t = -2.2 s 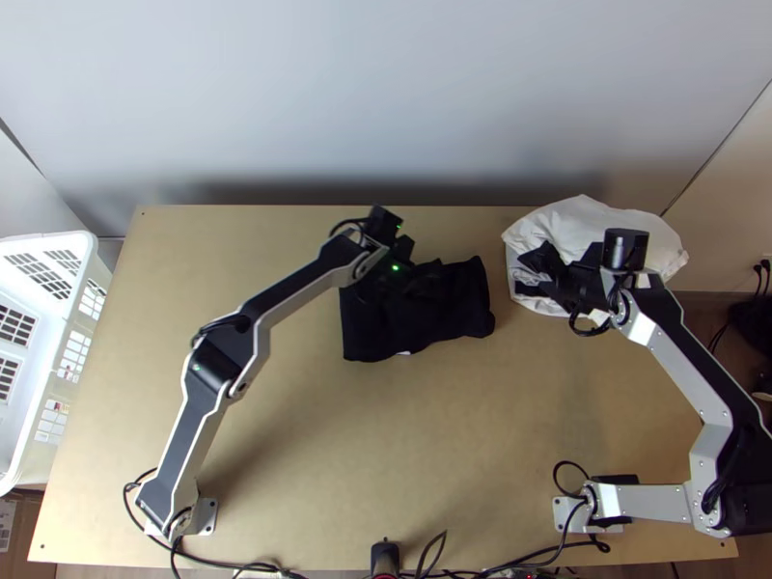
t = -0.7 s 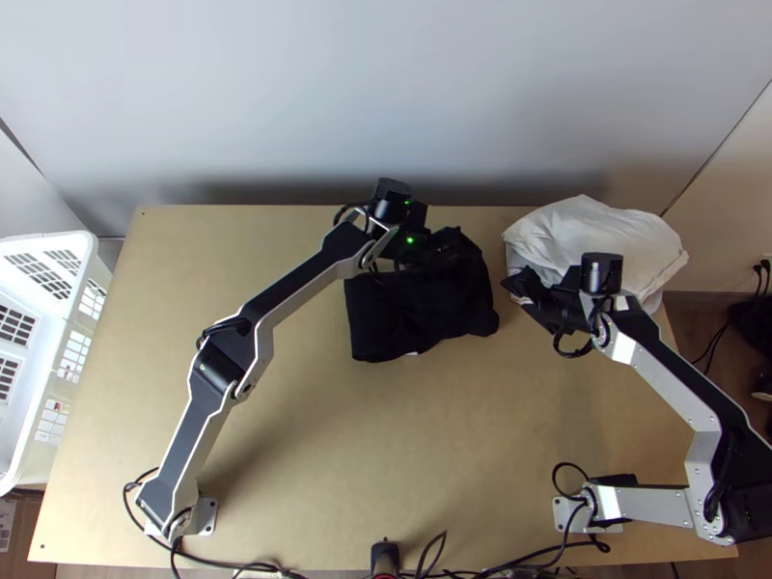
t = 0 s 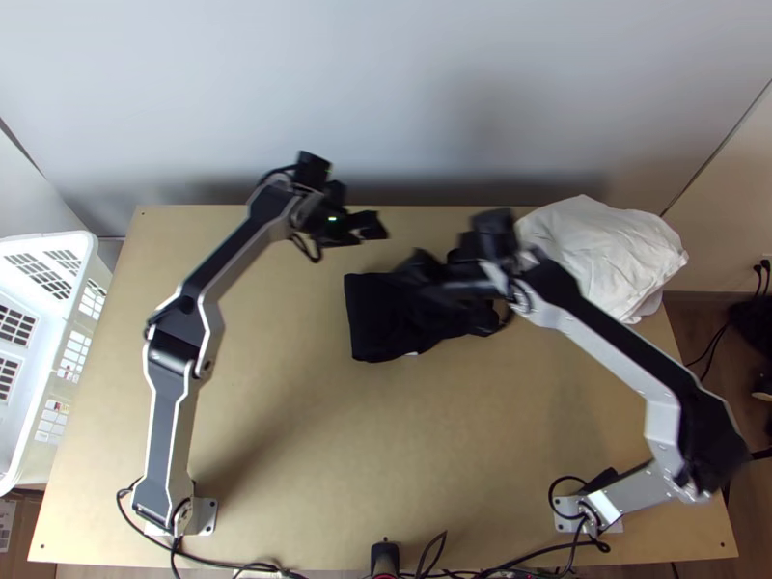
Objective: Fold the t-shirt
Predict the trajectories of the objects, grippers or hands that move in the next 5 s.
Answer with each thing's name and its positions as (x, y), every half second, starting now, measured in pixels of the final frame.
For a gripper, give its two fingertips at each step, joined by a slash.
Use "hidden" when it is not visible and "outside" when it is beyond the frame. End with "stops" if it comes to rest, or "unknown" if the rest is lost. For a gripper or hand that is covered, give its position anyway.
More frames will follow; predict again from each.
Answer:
robot's left gripper: (360, 244)/(390, 238) (303, 229)/(333, 223) (303, 223)/(332, 217) (336, 252)/(365, 249) (356, 263)/(385, 262) (356, 259)/(384, 259) (359, 259)/(387, 258) (359, 263)/(388, 261) (367, 267)/(396, 266) (371, 270)/(400, 270) (372, 274)/(401, 275)
robot's right gripper: (386, 273)/(417, 293) (364, 282)/(399, 298) (457, 265)/(491, 287) (444, 252)/(480, 276) (418, 272)/(454, 296) (455, 320)/(494, 342) (438, 266)/(473, 286) (440, 247)/(471, 266) (463, 207)/(495, 231) (492, 268)/(521, 287) (493, 296)/(518, 310)

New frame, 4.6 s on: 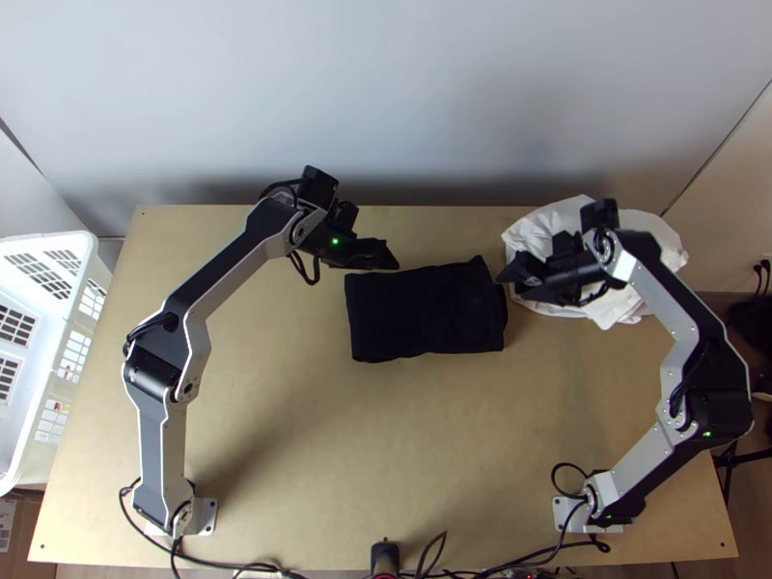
black t-shirt: (425, 311) (425, 311) (425, 311) (425, 311) (425, 311) (425, 311) (405, 318) (422, 276) (444, 215) (506, 190) (561, 188)
robot's left gripper: (372, 271)/(401, 271) (373, 275)/(401, 275) (372, 276)/(401, 277) (374, 275)/(402, 276) (370, 272)/(399, 272) (370, 270)/(399, 270) (368, 268)/(397, 267) (364, 263)/(393, 261) (363, 259)/(391, 257) (359, 257)/(388, 255) (358, 256)/(386, 253)
robot's right gripper: (492, 278)/(520, 295) (491, 295)/(514, 309) (487, 273)/(507, 290) (482, 277)/(502, 295) (479, 288)/(500, 305) (460, 297)/(482, 311) (418, 318)/(440, 327) (439, 269)/(442, 270) (446, 198)/(450, 199) (512, 144)/(515, 147) (567, 164)/(570, 167)

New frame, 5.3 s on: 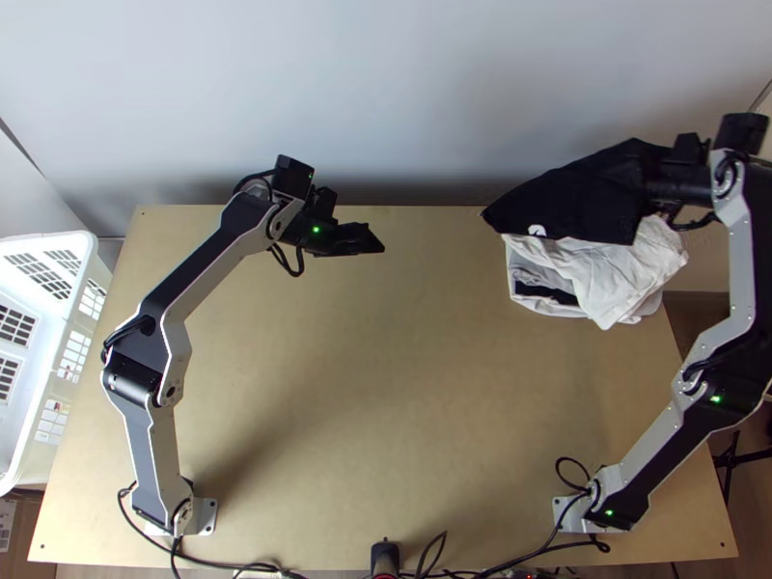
black t-shirt: (579, 198) (594, 220) (598, 232) (601, 233) (610, 235) (611, 235) (609, 234) stops
robot's left gripper: (358, 255)/(386, 252) (355, 253)/(383, 250) (357, 249)/(385, 246) (357, 248)/(386, 245) (358, 248)/(386, 244) (358, 246)/(386, 243) (358, 245)/(386, 242) (355, 251)/(383, 246) (357, 249)/(384, 245) (356, 248)/(384, 244) (337, 236)/(366, 230)
robot's right gripper: (594, 171)/(596, 174) (621, 212)/(624, 215) (620, 256)/(621, 260) (624, 261)/(629, 269) (644, 246)/(660, 262) (671, 220)/(699, 231) (618, 166)/(650, 168) (556, 212)/(583, 214) (577, 190)/(606, 195) (626, 204)/(655, 212) (639, 192)/(682, 206)

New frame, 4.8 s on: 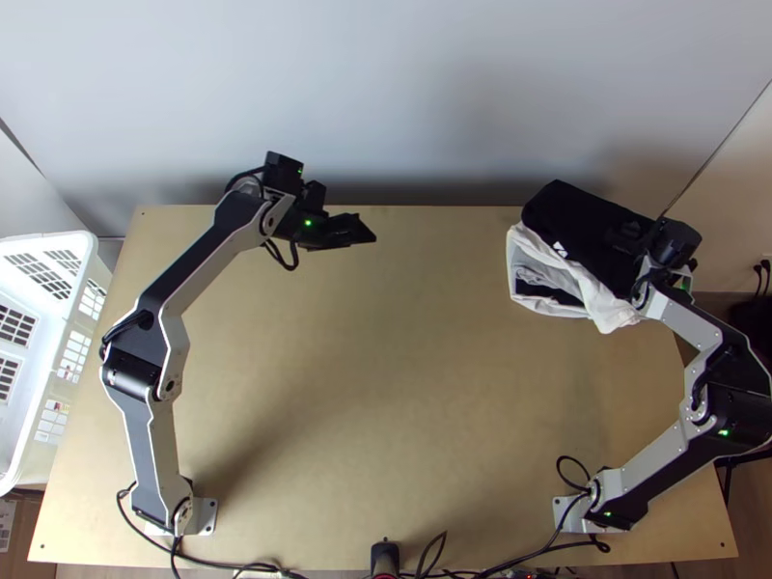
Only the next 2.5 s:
robot's left gripper: (350, 247)/(378, 242) (292, 206)/(324, 200) (179, 248)/(214, 240) (165, 322)/(203, 318) (164, 351)/(206, 353) (164, 359)/(207, 362)
robot's right gripper: (630, 220)/(659, 230) (650, 144)/(706, 158) (600, 244)/(658, 245) (589, 322)/(641, 321) (571, 341)/(617, 343) (557, 355)/(602, 356)

